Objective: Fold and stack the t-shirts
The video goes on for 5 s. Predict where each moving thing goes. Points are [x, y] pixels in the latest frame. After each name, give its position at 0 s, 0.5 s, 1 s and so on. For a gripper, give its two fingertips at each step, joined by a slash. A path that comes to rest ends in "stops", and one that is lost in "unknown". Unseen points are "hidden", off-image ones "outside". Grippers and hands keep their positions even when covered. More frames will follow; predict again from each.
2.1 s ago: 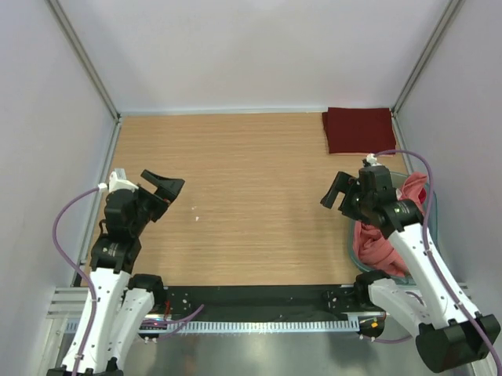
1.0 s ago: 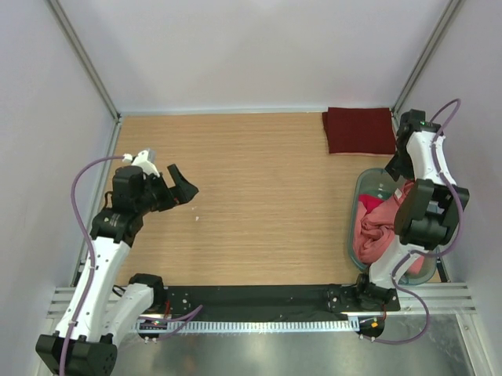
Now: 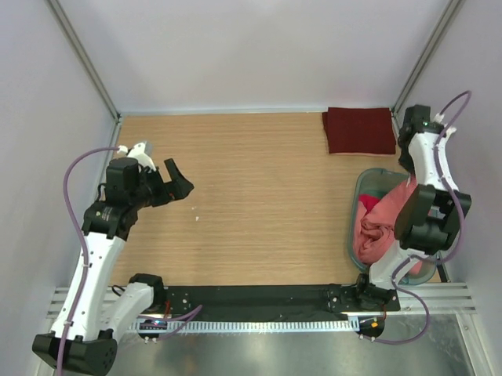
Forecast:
salmon pink t-shirt: [391, 226] [396, 146] [265, 122] [189, 127] [198, 162] [200, 171] [200, 171] [200, 171] [200, 171] [208, 175] [226, 187]
robot's left gripper: [167, 192]/[192, 185] [169, 202]/[190, 192] [165, 210]/[183, 197] [149, 221]/[166, 209] [166, 212]/[181, 199] [156, 222]/[169, 206] [143, 216]/[159, 202] [139, 208]/[151, 199] [146, 204]/[150, 200] [145, 194]/[145, 194] [108, 178]/[108, 178]
robot's right gripper: [416, 176]/[416, 176] [411, 38]/[411, 38] [240, 49]/[240, 49] [243, 46]/[249, 50] [283, 168]/[300, 170] [261, 189]/[273, 189] [269, 187]/[282, 188] [265, 188]/[277, 189] [262, 190]/[272, 191] [268, 182]/[268, 182] [308, 132]/[308, 132]

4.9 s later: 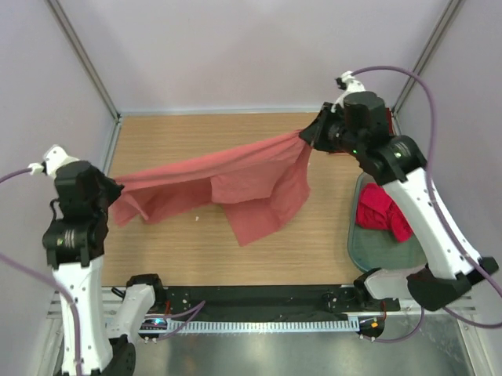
salmon pink t-shirt: [226, 186] [223, 176] [215, 142] [234, 154] [244, 193] [246, 198] stops
robot's left gripper: [111, 180]/[111, 179] [104, 151]/[104, 151] [104, 73]/[104, 73] [159, 185]/[159, 185] [162, 193]/[162, 193] [176, 187]/[177, 187] [182, 201]/[191, 199] [196, 215]/[202, 213] [196, 217]/[201, 216] [195, 220]/[197, 219] [190, 206]/[190, 206]
robot's right gripper: [304, 133]/[304, 133] [325, 104]/[325, 104] [308, 62]/[308, 62] [321, 161]/[321, 161] [316, 173]/[316, 173] [313, 169]/[313, 169] [312, 164]/[326, 169] [314, 192]/[326, 195] [312, 197]/[324, 200] [312, 199]/[323, 202] [303, 218]/[314, 221]

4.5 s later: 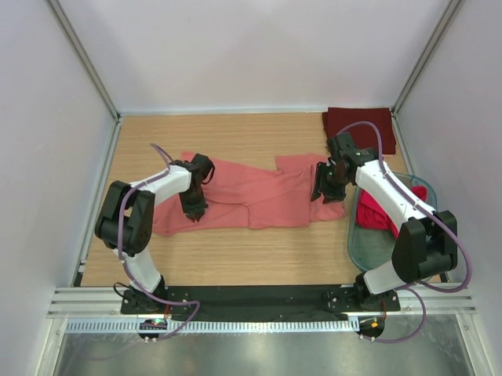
salmon pink t-shirt: [247, 196] [247, 196] [247, 196] [248, 196] [248, 197] [248, 197] [248, 197] [248, 195] [248, 194] [256, 180] [253, 159]
robot's left gripper: [195, 220]/[197, 219] [190, 206]/[190, 206] [188, 210]/[188, 210] [188, 206]/[188, 206] [187, 206]/[187, 206] [191, 209]/[191, 209] [190, 211]/[191, 211] [190, 211]/[190, 211] [189, 210]/[189, 210] [166, 188]/[166, 188] [112, 182]/[112, 181]
robot's right gripper: [312, 200]/[323, 202] [303, 219]/[314, 223] [300, 223]/[304, 224] [274, 176]/[274, 176] [274, 177]/[282, 181] [255, 161]/[264, 163] [258, 169]/[265, 168] [259, 167]/[261, 167] [261, 157]/[262, 157] [295, 105]/[296, 106] [357, 58]/[357, 58]

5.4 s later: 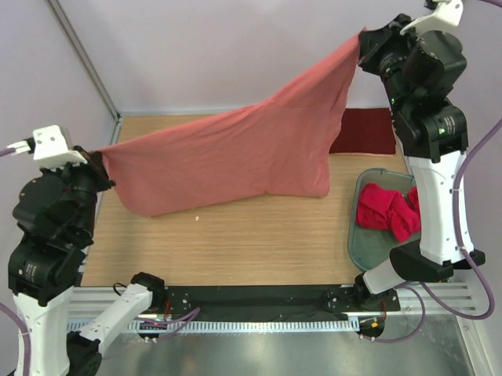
salmon pink t-shirt: [242, 141] [233, 122] [266, 156] [264, 202] [238, 198] [227, 189] [227, 193] [227, 200] stops
robot's left gripper: [99, 149]/[99, 149] [42, 104]/[42, 104] [4, 129]/[5, 129] [119, 131]/[119, 131] [127, 152]/[127, 152] [138, 140]/[138, 140] [133, 148]/[133, 148] [136, 166]/[136, 166] [137, 177]/[137, 177] [120, 188]/[140, 185] [143, 180]/[150, 178]
robot's right gripper: [365, 32]/[366, 32] outside outside [362, 24]/[362, 24] [297, 91]/[297, 91] [287, 87]/[287, 87] [297, 106]/[297, 106] [302, 126]/[302, 126] [303, 145]/[303, 145] [306, 160]/[313, 163] [291, 144]/[298, 148]

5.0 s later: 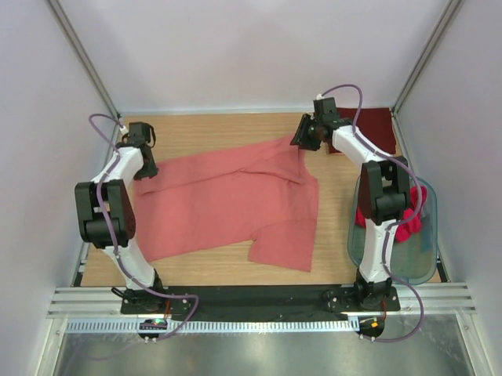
robot's left gripper: [142, 178]/[149, 177] [145, 188]/[151, 187] [141, 190]/[151, 186] [141, 183]/[152, 179] [150, 196]/[161, 191] [150, 196]/[161, 191] [152, 196]/[162, 191] [152, 195]/[163, 190] [150, 195]/[161, 190] [151, 196]/[162, 191] [147, 194]/[152, 192]
robot's right gripper: [291, 144]/[299, 147] [288, 141]/[296, 144] [290, 136]/[303, 138] [247, 149]/[255, 149] [255, 155]/[263, 156] [258, 160]/[265, 161] [259, 161]/[262, 161] [261, 165]/[262, 165] [248, 193]/[256, 195] [279, 165]/[291, 168] [290, 170]/[290, 170]

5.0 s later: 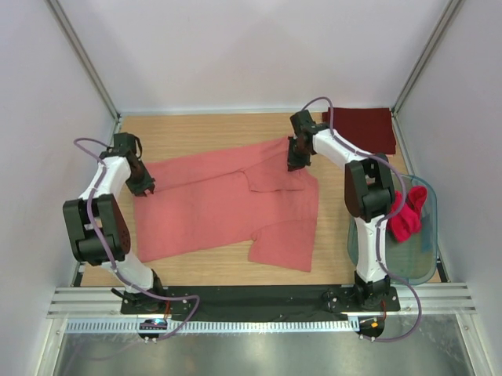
salmon pink t-shirt: [228, 204] [232, 200] [233, 197] [226, 192] [224, 190] [224, 190] [224, 190] [224, 190] [224, 190] [224, 190] [222, 185]
robot's left gripper: [147, 194]/[152, 192] [150, 199]/[155, 195] [152, 198]/[160, 194] [143, 179]/[153, 175] [133, 222]/[142, 214] [129, 238]/[136, 227] [132, 241]/[138, 232] [131, 236]/[135, 228] [133, 232]/[134, 230] [132, 232]/[133, 232] [129, 228]/[129, 228]
robot's right gripper: [290, 170]/[290, 170] [293, 165]/[294, 165] [288, 164]/[298, 165] [296, 166]/[309, 166] [292, 214]/[305, 213] [291, 223]/[303, 222] [289, 230]/[302, 228] [291, 242]/[304, 241] [290, 259]/[301, 261] [289, 257]/[289, 257] [299, 225]/[299, 225]

